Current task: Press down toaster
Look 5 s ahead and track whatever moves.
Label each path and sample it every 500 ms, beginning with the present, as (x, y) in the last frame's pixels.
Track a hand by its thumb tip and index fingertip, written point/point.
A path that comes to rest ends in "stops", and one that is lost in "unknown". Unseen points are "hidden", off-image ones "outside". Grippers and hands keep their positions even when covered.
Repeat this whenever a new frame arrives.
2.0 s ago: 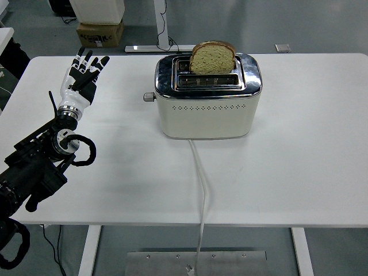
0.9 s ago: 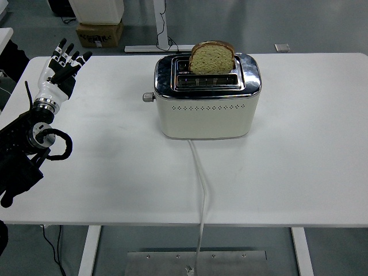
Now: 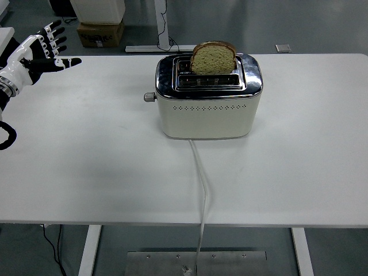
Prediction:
black and white robot hand: (81, 60)/(60, 21) (78, 91)/(73, 44) (87, 99)/(93, 47) (98, 117)/(114, 65) (99, 128)/(120, 80) (113, 136)/(134, 87) (117, 137)/(138, 90) (120, 140)/(140, 93) (125, 141)/(145, 95) (126, 143)/(147, 96) (126, 146)/(145, 100)

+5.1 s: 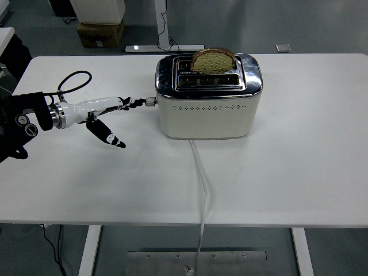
slice of bread: (213, 67) (213, 69) (214, 73) (214, 75) (213, 75) (213, 75) (213, 61) stops
silver toaster lever: (151, 102) (151, 104) (152, 107) (153, 110) (152, 111) (152, 110) (149, 98) stops
black and white robot hand: (125, 147)/(145, 101) (129, 148)/(149, 102) (133, 151)/(152, 105) (133, 154)/(152, 108) (132, 156)/(149, 110) (129, 156)/(147, 110) (124, 157)/(140, 112) (121, 144)/(131, 99) (109, 114)/(103, 73) (93, 87)/(76, 54) (70, 63)/(46, 45)

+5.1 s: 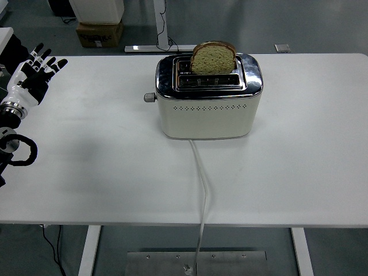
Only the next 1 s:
black and white robot hand: (67, 60)/(43, 44) (70, 53)/(45, 38) (78, 57)/(53, 44)

